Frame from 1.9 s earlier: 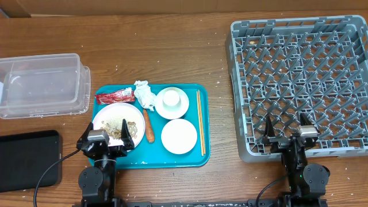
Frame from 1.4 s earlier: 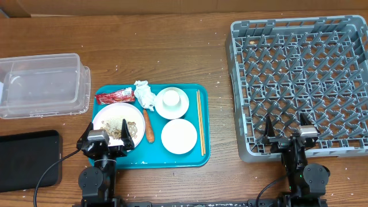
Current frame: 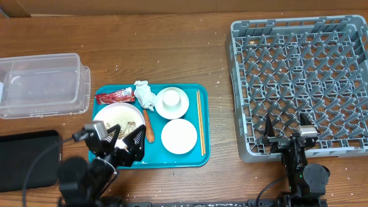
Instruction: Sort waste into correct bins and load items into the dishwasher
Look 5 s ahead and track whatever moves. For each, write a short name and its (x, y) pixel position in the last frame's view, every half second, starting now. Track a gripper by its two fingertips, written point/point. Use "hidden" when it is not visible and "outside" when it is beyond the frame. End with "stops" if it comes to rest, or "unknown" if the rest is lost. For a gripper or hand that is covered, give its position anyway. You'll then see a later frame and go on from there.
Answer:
robot's left gripper: (121, 125)/(144, 126) (118, 112)/(142, 101) (117, 114)/(143, 103) (126, 107)/(142, 98) (128, 112)/(141, 103) (129, 109)/(139, 102) (133, 112)/(140, 107) (133, 112)/(140, 107) (135, 112)/(141, 107) (135, 115)/(141, 110) (135, 115)/(141, 111)

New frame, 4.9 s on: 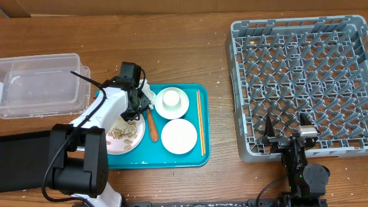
large white plate: (118, 128) (118, 130) (111, 130) (99, 129) (86, 128) (55, 131) (27, 138) (26, 146) (23, 150) (18, 150) (30, 148)
rice and peanut scraps: (120, 131) (120, 133) (113, 133) (101, 132) (89, 131) (57, 139) (29, 149) (31, 159) (33, 167) stops
robot's left gripper: (135, 113)/(141, 108) (138, 115)/(139, 113) (137, 121)/(137, 121) (129, 120)/(129, 120) (118, 115)/(118, 115) (67, 105)/(67, 105) (22, 114)/(22, 114) (23, 117)/(23, 116) outside outside outside

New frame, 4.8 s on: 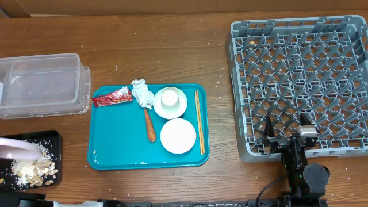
large white plate: (16, 149) (52, 146) (88, 142) (116, 139) stops
orange carrot: (149, 126) (149, 126) (149, 126) (149, 126) (149, 126) (150, 126) (116, 124) (73, 122) (42, 132) (30, 162) (31, 163)
robot's left gripper: outside (28, 114)/(28, 113) (135, 115)/(135, 115) (131, 129)/(142, 125) (143, 117)/(153, 113) (145, 124)/(154, 122) (147, 125)/(151, 124) (102, 99)/(106, 97) (20, 138)/(22, 134) (24, 166)/(26, 160) (25, 167)/(27, 160)

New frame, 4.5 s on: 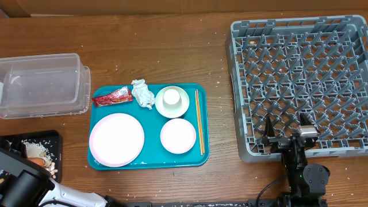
crumpled white napkin: (143, 94) (143, 94) (143, 94) (143, 94) (143, 94) (143, 95) (145, 98) (142, 95) (93, 62) (72, 65) (61, 78)
robot's left gripper: (24, 166)/(26, 160) (25, 167)/(27, 160) (45, 116)/(51, 107) (104, 87)/(121, 81) (128, 87)/(140, 86) (135, 92)/(147, 88) (140, 96)/(152, 93) (142, 100)/(142, 100) (91, 51)/(91, 51) (50, 81)/(67, 67) (109, 80)/(125, 70)

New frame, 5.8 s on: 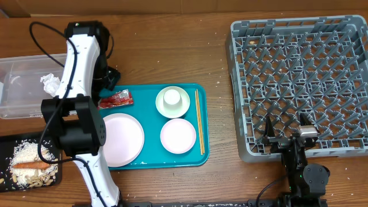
red snack wrapper: (113, 100) (113, 100) (112, 100) (114, 101) (84, 84) (55, 77) (35, 101) stops
robot's left gripper: (98, 105)/(111, 91) (104, 105)/(115, 90) (103, 111)/(116, 99) (113, 108)/(121, 101) (109, 92)/(109, 92) (31, 84)/(37, 72) (48, 100)/(67, 77) (106, 72)/(134, 63) (77, 79)/(100, 61) stops
robot's right gripper: (268, 116)/(299, 114) (268, 116)/(299, 114) (268, 116)/(299, 114) (268, 116)/(299, 114) (268, 116)/(299, 114) (268, 116)/(299, 114) (268, 116)/(299, 114) (268, 116)/(299, 114) (259, 119)/(289, 110) (248, 151)/(276, 120) (243, 90)/(242, 46)

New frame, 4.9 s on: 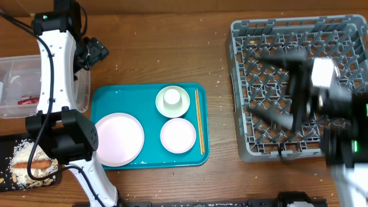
small white cup: (172, 98) (172, 98) (172, 98) (172, 98) hidden hidden hidden (279, 51) (335, 77) (329, 81) (330, 81)
robot's right gripper: (247, 103)/(255, 55) (209, 83)/(197, 53) (209, 35)/(228, 40) (161, 73)/(191, 64) (156, 94)/(182, 86) (158, 106)/(180, 99) (165, 99)/(182, 94) (315, 35)/(333, 46) (332, 66)/(352, 81) (270, 48)/(291, 59) (149, 103)/(168, 94)

